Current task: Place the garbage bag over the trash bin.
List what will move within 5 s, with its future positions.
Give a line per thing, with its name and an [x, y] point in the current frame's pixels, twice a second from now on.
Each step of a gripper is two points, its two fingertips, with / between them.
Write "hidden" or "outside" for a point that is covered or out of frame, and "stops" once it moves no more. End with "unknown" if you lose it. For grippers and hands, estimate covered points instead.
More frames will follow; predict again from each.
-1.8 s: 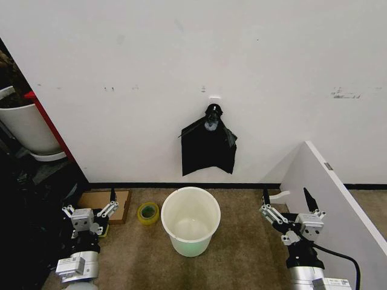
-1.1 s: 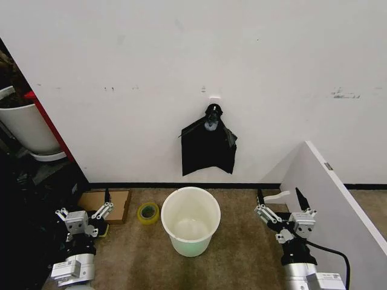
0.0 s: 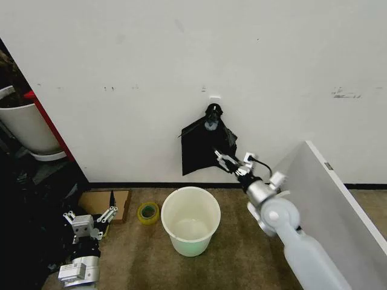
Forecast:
black garbage bag: [209, 142] [209, 142] [209, 142] [209, 142] [209, 142] [209, 144] [210, 149] [211, 158] [210, 169] [212, 171] [211, 173]
robot's left gripper: [79, 194]/[110, 191] [78, 198]/[110, 195] [77, 201]/[110, 197] [73, 199]/[108, 196] [74, 200]/[109, 196] [77, 199]/[111, 195] [81, 198]/[113, 194] [88, 198]/[119, 194] [89, 198]/[120, 194] [92, 197]/[123, 194] [96, 196]/[126, 193]
robot's right gripper: [227, 152]/[214, 147] [212, 132]/[206, 121] [212, 134]/[205, 123] [214, 126]/[210, 118] [211, 125]/[210, 122] [208, 134]/[208, 134] [203, 160]/[203, 160] [200, 181]/[200, 181] [195, 200]/[195, 200] [195, 210]/[195, 210] [195, 217]/[195, 217]

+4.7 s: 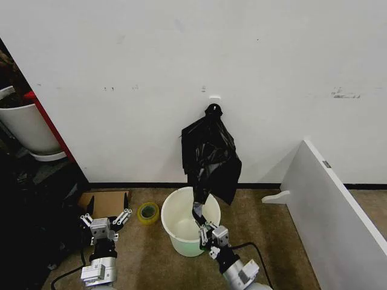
black garbage bag: [213, 172] [210, 174] [208, 175] [206, 176] [207, 176] [207, 176] [207, 176] [207, 175] [201, 171] [195, 169] [190, 167]
robot's left gripper: [94, 197]/[124, 193] [97, 196]/[127, 193] [101, 193]/[131, 190] [131, 159]/[159, 166] [162, 147]/[183, 161] [173, 148]/[193, 162] [186, 157]/[199, 167] [193, 159]/[196, 161] [180, 151]/[180, 151] [177, 154]/[177, 154] [177, 155]/[177, 155]
robot's right gripper: [194, 213]/[194, 213] [194, 221]/[194, 221] [196, 214]/[196, 214] [196, 209]/[196, 209] [195, 206]/[195, 206] [195, 206]/[195, 206] [196, 206]/[196, 206] [197, 205]/[197, 205] [198, 206]/[195, 208] [212, 195]/[195, 203] [212, 179]/[191, 191]

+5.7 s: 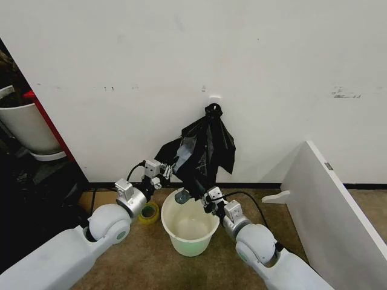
black garbage bag: [189, 167] [192, 168] [202, 180] [196, 192] [187, 201] [192, 187] [192, 192] [192, 197] [192, 202] [191, 206] [189, 210]
robot's left gripper: [177, 156]/[177, 156] [173, 156]/[173, 156] [173, 169]/[174, 169] [179, 176]/[179, 176] [172, 169]/[172, 169] [169, 162]/[169, 162] [167, 165]/[167, 166] [174, 166]/[174, 166] [168, 182]/[168, 182] [163, 197]/[163, 197] [158, 208]/[158, 208]
robot's right gripper: [204, 187]/[199, 190] [206, 177]/[206, 177] [215, 184]/[215, 184] [208, 178]/[208, 178] [195, 171]/[195, 171] [196, 157]/[196, 157] [195, 167]/[195, 167] [205, 175]/[205, 175] [207, 197]/[207, 197] [209, 210]/[209, 210] [209, 225]/[209, 225]

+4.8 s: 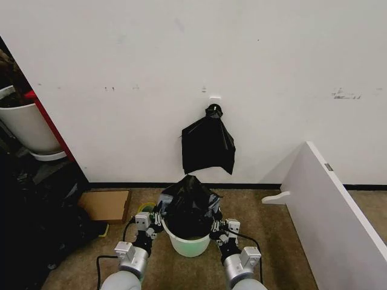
black garbage bag: [190, 208] [189, 212] [189, 215] [189, 219] [188, 224] [186, 229] [186, 231] [186, 232] [185, 233] [188, 238] [188, 239]
robot's left gripper: [160, 201]/[160, 201] [158, 210]/[158, 210] [157, 216]/[157, 216] [155, 227]/[155, 227] [153, 236]/[153, 237] [151, 236]/[151, 236] [148, 233]/[148, 233] [147, 232]/[147, 232] [147, 233]/[149, 234] [142, 246]/[156, 251] [141, 250]/[165, 258]
robot's right gripper: [210, 213]/[210, 213] [210, 230]/[209, 230] [219, 228]/[219, 228] [221, 232]/[221, 232] [222, 238]/[222, 238] [223, 238]/[223, 239] [224, 237]/[224, 237] [223, 237]/[223, 237] [225, 238]/[224, 239] [232, 244]/[219, 250] [231, 247]/[208, 258]

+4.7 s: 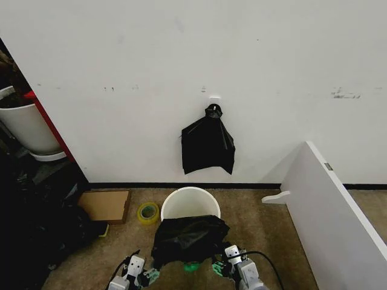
black garbage bag: [189, 240] [188, 239] [187, 237] [188, 237] [189, 237] [189, 237] [189, 237] [185, 240] [185, 237] [186, 235] [184, 228]
white trash bin: [190, 221] [190, 221] [190, 221] [190, 221] [190, 221] [190, 221] [190, 221] [189, 221] [190, 219] [193, 218] [197, 212]
robot's left gripper: [139, 251]/[159, 257] [144, 249]/[167, 255] [130, 228]/[152, 235] [137, 232]/[158, 241] [138, 229]/[158, 239] [139, 225]/[159, 235] [148, 218]/[164, 234] [148, 221]/[159, 244] [146, 215]/[158, 236] [148, 212]/[160, 236] [131, 191]/[150, 204]
robot's right gripper: [231, 246]/[213, 254] [231, 247]/[208, 257] [229, 244]/[205, 256] [242, 202]/[220, 211] [228, 184]/[211, 191] [218, 189]/[204, 197] [212, 194]/[205, 197] [208, 195]/[208, 196] [209, 197]/[208, 197] [212, 194]/[212, 195] [219, 193]/[218, 193]

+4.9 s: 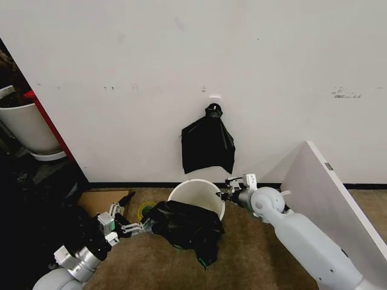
black garbage bag: [184, 230] [185, 222] [186, 213] [187, 208] [186, 214] stops
white trash bin: [196, 213] [200, 210] [204, 207] [207, 207] [205, 214] stops
robot's left gripper: [136, 194]/[154, 209] [121, 189]/[142, 198] [111, 203]/[134, 206] [120, 207]/[143, 210] [124, 208]/[147, 211] [125, 208]/[147, 211] [126, 207]/[148, 210] [114, 214]/[137, 214] [100, 214]/[124, 215] [108, 216]/[132, 217] [110, 217]/[133, 218]
robot's right gripper: [217, 191]/[217, 191] [225, 195]/[224, 195] [229, 198]/[229, 197] [233, 206]/[232, 205] [228, 218]/[228, 218] [230, 222]/[226, 217] [241, 219]/[227, 208] [227, 198]/[204, 208] [199, 198]/[178, 213] [184, 200]/[164, 217] [180, 203]/[167, 214]

